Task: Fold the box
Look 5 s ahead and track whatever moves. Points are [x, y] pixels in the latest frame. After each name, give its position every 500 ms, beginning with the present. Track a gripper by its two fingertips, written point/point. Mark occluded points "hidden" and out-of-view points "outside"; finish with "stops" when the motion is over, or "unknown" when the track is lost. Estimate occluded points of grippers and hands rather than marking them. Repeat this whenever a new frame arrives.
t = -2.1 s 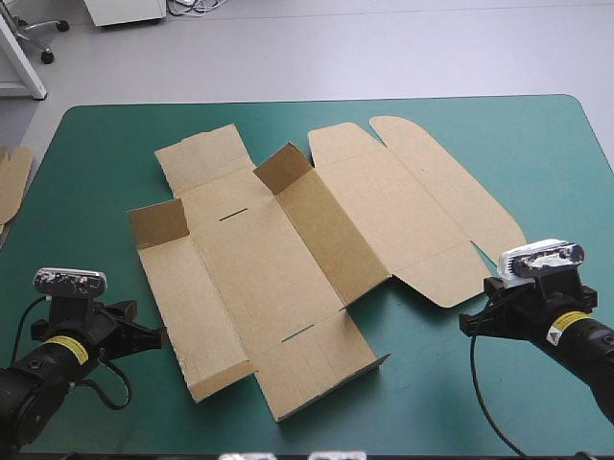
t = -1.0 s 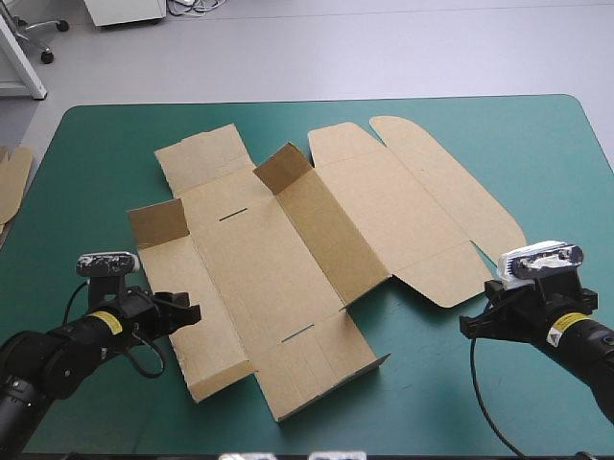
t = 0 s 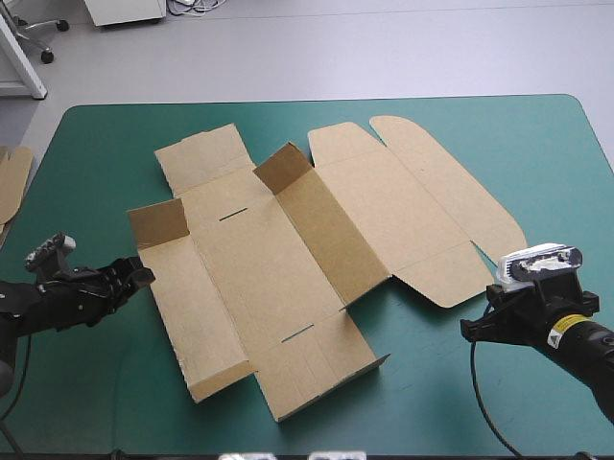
brown cardboard box: [312, 254] [312, 254] [312, 254] [312, 254] [314, 253] [314, 252] [314, 250] [313, 263] [332, 281] [292, 270] [320, 283]
left gripper: [152, 275]/[145, 287] [176, 302]/[164, 319] [186, 307]/[175, 325] [195, 306]/[186, 323] [207, 303]/[197, 316] [201, 300]/[195, 309] [194, 296]/[192, 302] [171, 272]/[168, 276] [192, 235]/[189, 237] [196, 195]/[192, 194] [260, 190]/[257, 186]
right gripper: [486, 292]/[490, 287] [486, 292]/[490, 287] [486, 292]/[490, 287] [486, 292]/[490, 287] [486, 292]/[490, 287] [486, 292]/[490, 287] [486, 292]/[490, 287] [483, 290]/[487, 285] [472, 282]/[476, 277] [473, 285]/[477, 280] [474, 289]/[478, 284]

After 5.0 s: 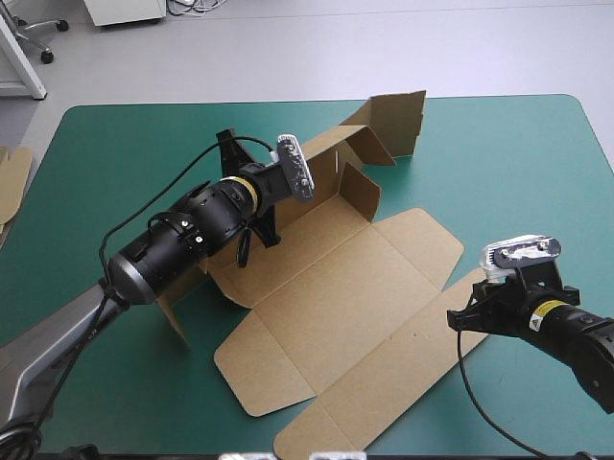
brown cardboard box: [321, 282] [310, 295] [310, 302] [309, 305] [307, 312] [304, 319] [303, 328] stops
left gripper: [261, 188]/[258, 184] [253, 214]/[251, 209] [262, 210]/[261, 204] [257, 210]/[256, 205] [251, 217]/[250, 212] [249, 227]/[247, 222] [257, 240]/[256, 235] [258, 233]/[257, 228] [260, 238]/[259, 233] stops
right gripper: [474, 288]/[478, 284] [476, 289]/[479, 285] [469, 287]/[473, 282] [472, 280]/[476, 275] [470, 280]/[474, 275] [468, 279]/[472, 274] [460, 264]/[464, 259] [434, 211]/[438, 206] [403, 144]/[407, 139] [395, 160]/[398, 156] [397, 188]/[401, 185]

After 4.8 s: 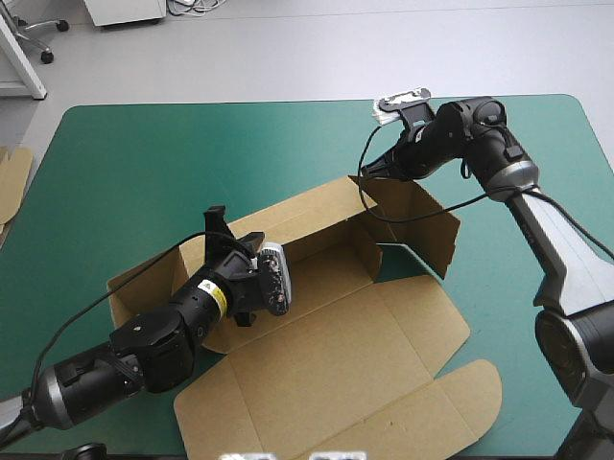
brown cardboard box: [307, 329] [307, 331] [306, 333] [303, 335] [301, 335] [298, 334] [297, 334] stops
left gripper: [260, 239]/[259, 234] [260, 240]/[259, 235] [259, 240]/[258, 236] [256, 235]/[255, 230] [254, 231]/[253, 226] [251, 229]/[250, 224] [251, 231]/[250, 226] stops
right gripper: [392, 176]/[396, 173] [403, 202]/[407, 198] [413, 227]/[417, 223] [419, 229]/[423, 225] [421, 228]/[425, 224] [423, 226]/[426, 222] [413, 222]/[417, 218] [403, 218]/[407, 214] [396, 219]/[399, 214] [385, 228]/[388, 222] [376, 236]/[378, 230]

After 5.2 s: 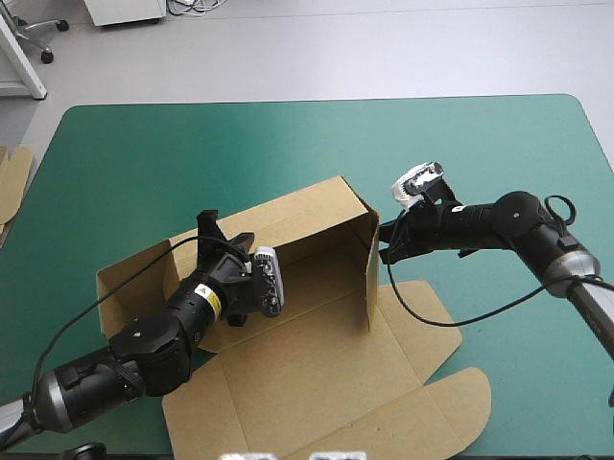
left gripper: [251, 239]/[250, 234] [251, 239]/[250, 235] [251, 240]/[250, 235] [251, 240]/[250, 235] [251, 240]/[250, 235] [251, 240]/[250, 235] [251, 240]/[250, 235] [252, 241]/[250, 234] [254, 243]/[250, 233] [267, 251]/[260, 232] [270, 250]/[257, 223]
right gripper: [375, 235]/[377, 229] [365, 249]/[367, 245] [358, 250]/[360, 246] [346, 254]/[348, 249] [341, 253]/[343, 248] [335, 249]/[338, 244] [335, 243]/[350, 234] [341, 240]/[357, 231] [348, 238]/[356, 233] stops

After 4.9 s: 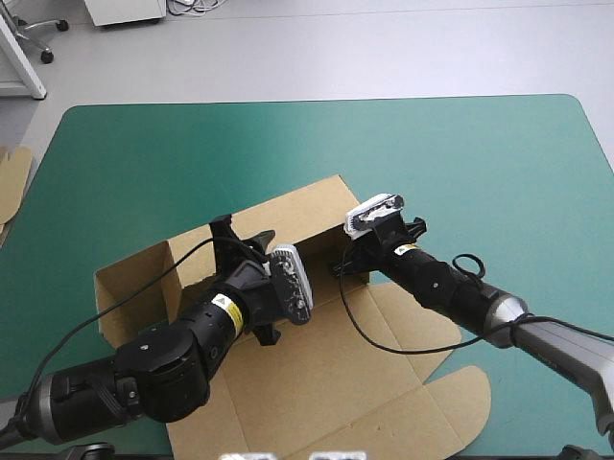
brown cardboard box: [292, 333] [305, 330] [337, 325] [349, 319] [345, 317] [342, 319] [342, 319] [342, 320] [339, 313] [339, 306] [339, 298]
left gripper: [283, 260]/[272, 232] [224, 234]/[212, 216] [158, 231]/[157, 229] [107, 210]/[111, 216] [79, 196]/[83, 201] [70, 194]/[74, 199] stops
right gripper: [351, 238]/[356, 234] [365, 231]/[370, 227] [400, 213]/[405, 209] [418, 201]/[423, 198] [420, 199]/[425, 195] [415, 203]/[420, 200] [406, 210]/[411, 207] [397, 216]/[402, 213] [384, 212]/[389, 210] [377, 203]/[384, 200] [372, 195]/[390, 189]

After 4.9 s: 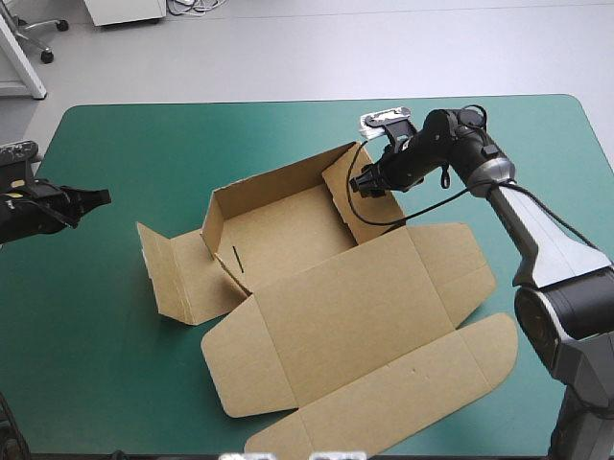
brown cardboard box: [339, 298] [338, 297] [338, 297] [337, 297] [357, 271] [374, 245] [372, 226] [371, 219] [364, 217] [361, 217] [349, 219]
left gripper: [70, 191]/[74, 195] [70, 191]/[74, 195] [70, 191]/[74, 196] [70, 192]/[74, 196] [82, 192]/[86, 197] [97, 193]/[101, 198] [131, 200]/[132, 205] [158, 213]/[158, 219] [159, 205]/[160, 210] [142, 191]/[144, 196] [135, 190]/[136, 195]
right gripper: [370, 195]/[388, 189] [380, 197]/[405, 188] [375, 217]/[404, 207] [384, 215]/[391, 212] [417, 194]/[424, 191] [448, 173]/[454, 170] [458, 151]/[464, 148] [464, 145]/[470, 143] [462, 144]/[468, 141] [461, 144]/[467, 141] [456, 140]/[462, 137]

